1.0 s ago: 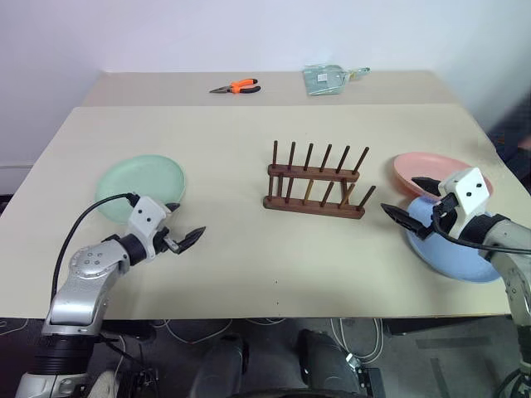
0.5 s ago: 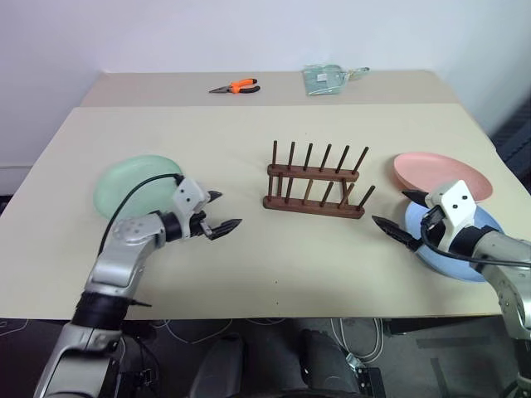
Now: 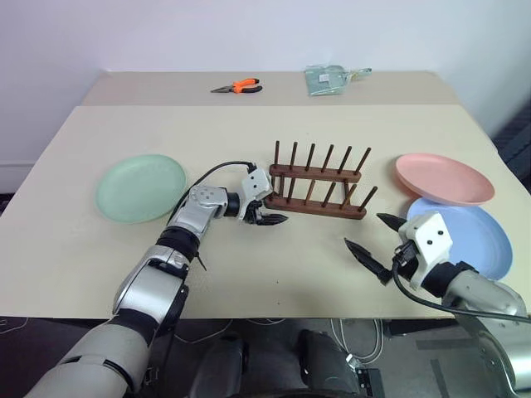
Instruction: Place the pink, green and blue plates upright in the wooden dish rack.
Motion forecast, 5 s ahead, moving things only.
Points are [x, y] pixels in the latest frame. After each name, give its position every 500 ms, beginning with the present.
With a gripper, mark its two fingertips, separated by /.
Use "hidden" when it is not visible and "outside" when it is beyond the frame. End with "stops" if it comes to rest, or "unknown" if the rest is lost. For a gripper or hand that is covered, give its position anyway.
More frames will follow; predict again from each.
wooden dish rack: [315, 184] [304, 196] [297, 206] [305, 199] [304, 181] stops
pink plate: [442, 177] [442, 177] [442, 177] [442, 177] [442, 177] [442, 177] [454, 117] [367, 102] [356, 152] [351, 151] [351, 151]
left gripper: [278, 194]/[289, 218] [261, 219]/[272, 233] [236, 238]/[242, 251] [260, 241]/[264, 248] [264, 211]/[267, 216] [278, 215]/[281, 221] [274, 218]/[277, 224] [272, 218]/[275, 224] [266, 216]/[272, 225] [162, 164]/[187, 173] [106, 198]/[110, 205]
right gripper: [344, 238]/[376, 214] [364, 251]/[392, 223] [359, 256]/[368, 245] [339, 239]/[341, 236] [353, 213]/[356, 209] [436, 196]/[443, 187] [426, 154]/[435, 149] [367, 118]/[373, 116] [368, 122]/[377, 120] [365, 155]/[393, 124] [267, 230]/[281, 182]

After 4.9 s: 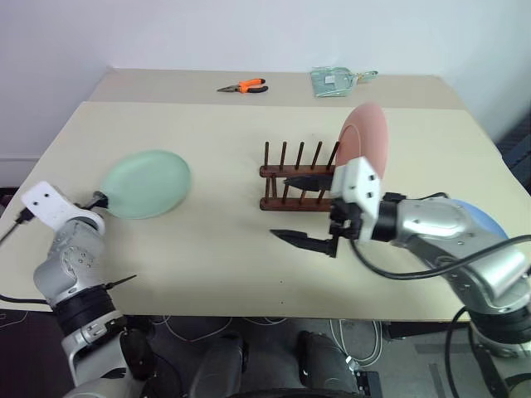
green plate: [145, 185] [163, 167] [243, 95] [282, 90] [305, 106] [307, 143] [309, 152] stops
blue plate: [455, 235] [455, 235] [455, 235] [455, 235] [455, 235] [455, 235] [455, 235] [457, 229] [397, 186] [300, 130] [265, 134]
left gripper: [105, 197]/[109, 204] [124, 180]/[128, 185] [169, 87]/[176, 90] [115, 75]/[139, 68] [208, 182]/[227, 194] [246, 210]/[263, 228] [263, 210]/[278, 230] [270, 214]/[283, 236] [248, 213]/[263, 234] [216, 208]/[231, 225] [205, 205]/[222, 221]
right gripper: [270, 231]/[283, 182] [258, 220]/[273, 173] [258, 176]/[268, 133] [268, 143]/[276, 130] [300, 103]/[306, 102] [306, 104]/[319, 104] [388, 174]/[410, 166] [412, 224]/[422, 215] [369, 176]/[374, 171] [296, 94]/[301, 93] [268, 80]/[273, 79]

